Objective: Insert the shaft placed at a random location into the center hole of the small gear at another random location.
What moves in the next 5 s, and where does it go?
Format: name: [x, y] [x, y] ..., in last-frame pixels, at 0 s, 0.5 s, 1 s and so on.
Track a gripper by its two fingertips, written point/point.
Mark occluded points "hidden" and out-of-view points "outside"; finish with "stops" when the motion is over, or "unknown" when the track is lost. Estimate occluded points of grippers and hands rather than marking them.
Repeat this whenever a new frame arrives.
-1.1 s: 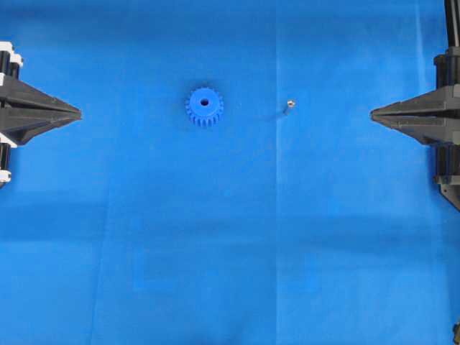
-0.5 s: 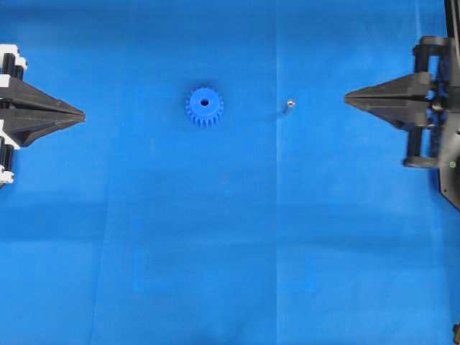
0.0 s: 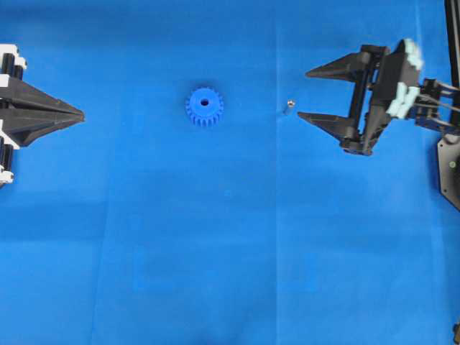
small metal shaft: [290, 106] [290, 106] [290, 106] [289, 106] [286, 101] [283, 96] [228, 94] [200, 89] [200, 92] [202, 98] [203, 101]
robot's right gripper: [299, 111]/[309, 74] [285, 114]/[298, 83] [285, 110]/[290, 96] [286, 107]/[287, 103] [287, 99]/[289, 95] [280, 97]/[281, 93] [221, 93]/[222, 89] [192, 86]/[193, 82] [195, 93]/[196, 89] [196, 98]/[197, 94] [198, 100]/[199, 97]

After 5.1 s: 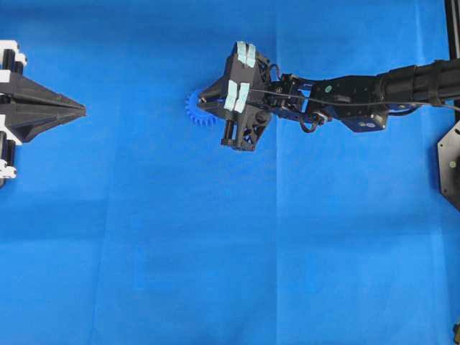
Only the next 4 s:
robot's right gripper: [198, 100]/[199, 97] [193, 115]/[205, 79] [196, 100]/[210, 58] [212, 95]/[225, 51] [278, 105]/[290, 61] [316, 110]/[327, 64] stops

